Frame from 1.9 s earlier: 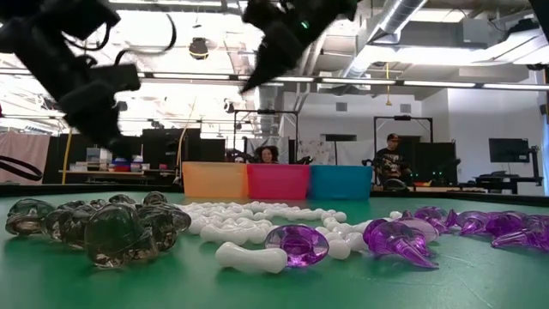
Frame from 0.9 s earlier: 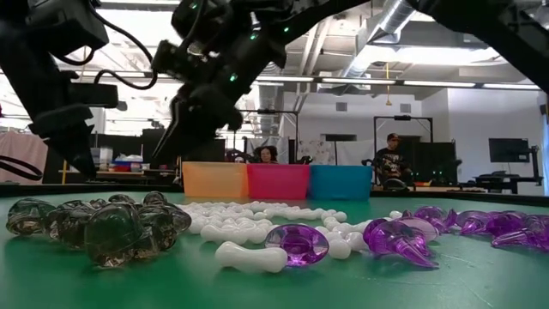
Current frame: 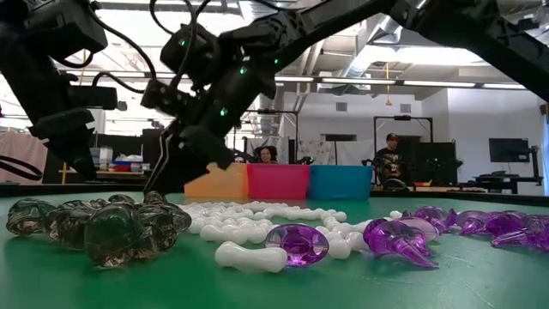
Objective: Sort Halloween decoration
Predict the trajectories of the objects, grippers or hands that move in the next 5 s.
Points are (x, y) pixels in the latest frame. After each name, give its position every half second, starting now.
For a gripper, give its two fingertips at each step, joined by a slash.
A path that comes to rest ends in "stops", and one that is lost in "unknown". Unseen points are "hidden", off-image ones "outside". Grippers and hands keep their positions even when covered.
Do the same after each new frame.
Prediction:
robot's left gripper: (89, 172)/(92, 175) (89, 172)/(92, 175) (89, 172)/(92, 175) (89, 172)/(92, 175) (89, 172)/(93, 175) (89, 172)/(93, 175) (89, 172)/(94, 175) (91, 171)/(96, 173) (95, 169)/(101, 171) stops
robot's right gripper: (148, 194)/(146, 189) (161, 210)/(159, 207) (166, 213)/(166, 213) (203, 201)/(203, 201) (280, 135)/(280, 135) (324, 139)/(324, 139) (336, 154)/(338, 154) (306, 126)/(305, 129) (273, 146)/(272, 149) (260, 167)/(261, 170) (267, 189)/(269, 190)

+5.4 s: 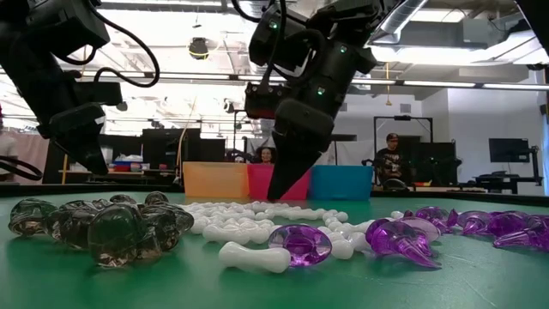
white plastic bone: (274, 206) (277, 206) (284, 206) (293, 206) (295, 206) (296, 206) (297, 206) (297, 206) (300, 205) (317, 156) (329, 139)
robot's right gripper: (270, 197)/(272, 198) (264, 209)/(266, 209) (283, 209)/(284, 209) (287, 174)/(293, 177) (295, 172)/(291, 172) (299, 203)/(293, 201) (300, 204)/(295, 202) (304, 214)/(300, 212) (305, 212)/(305, 211) (316, 153)/(316, 154) (333, 146)/(334, 146)

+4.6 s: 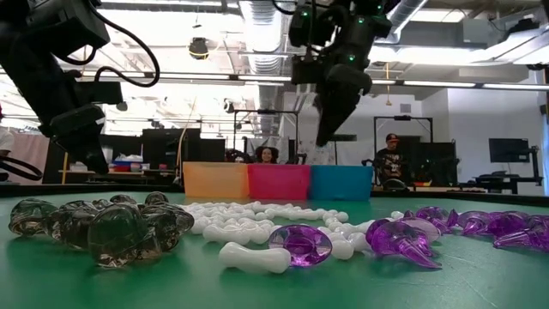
white plastic bone: (286, 210) (286, 210) (286, 210) (286, 210) (286, 210) (286, 210) (289, 200) (298, 174) (314, 144) hidden hidden
robot's right gripper: (319, 144)/(319, 144) (337, 155)/(339, 155) (328, 148)/(332, 149) (290, 133)/(289, 136) (292, 200)/(286, 198) (290, 209)/(285, 207) (289, 209)/(288, 209) (297, 190)/(297, 190) (317, 129)/(317, 129) (337, 146)/(338, 146) (330, 148)/(332, 147)

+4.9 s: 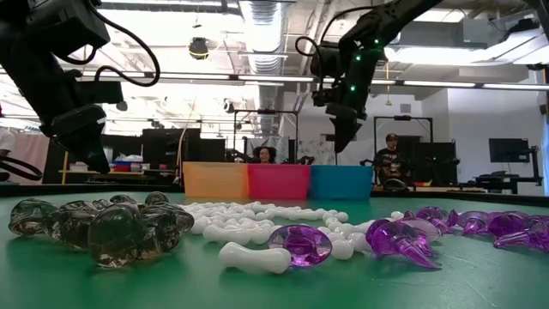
white plastic bone: (258, 206) (258, 206) (258, 206) (258, 206) (282, 205) (316, 203) (349, 203) (361, 203) (364, 203) stops
robot's right gripper: (335, 151)/(338, 150) (294, 128)/(293, 129) (255, 153)/(249, 151) (251, 178)/(243, 174) (252, 208)/(243, 202) (259, 186)/(263, 187) (359, 201)/(366, 199) (377, 207)/(383, 205) (375, 180)/(383, 182) (363, 187)/(372, 189) (355, 185)/(369, 188)

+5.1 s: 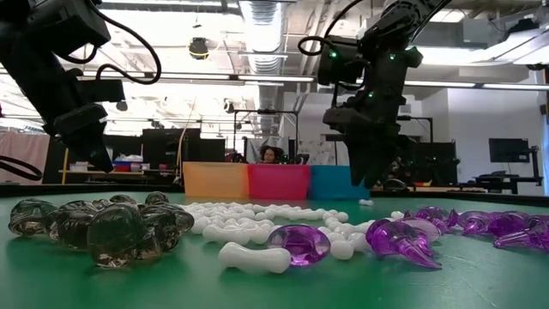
white plastic bone: (366, 203) (366, 203) (367, 203) (363, 194) (336, 154) (331, 142) hidden hidden hidden hidden hidden
robot's right gripper: (354, 185)/(367, 188) (357, 204)/(369, 205) (372, 214)/(376, 214) (368, 201)/(369, 202) (331, 151)/(331, 151) (332, 143)/(336, 144) (335, 143)/(343, 145) (425, 154)/(427, 157) (463, 178)/(467, 179) (454, 221)/(459, 219) (462, 229)/(463, 228)

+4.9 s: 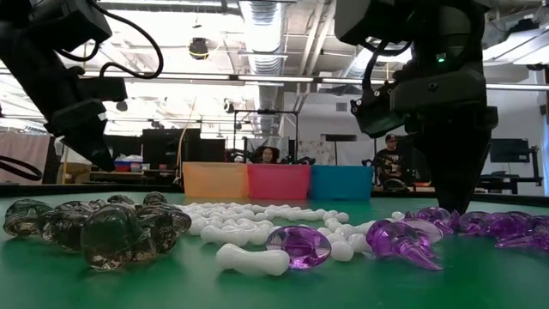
robot's right gripper: (461, 229)/(464, 228) (454, 213)/(454, 213) (371, 144)/(371, 145) (334, 150)/(335, 150) (331, 148)/(339, 150) (371, 134)/(381, 136) (452, 160)/(463, 163) (451, 176)/(474, 184) (441, 156)/(464, 165) (445, 165)/(464, 174) (484, 198)/(504, 200)

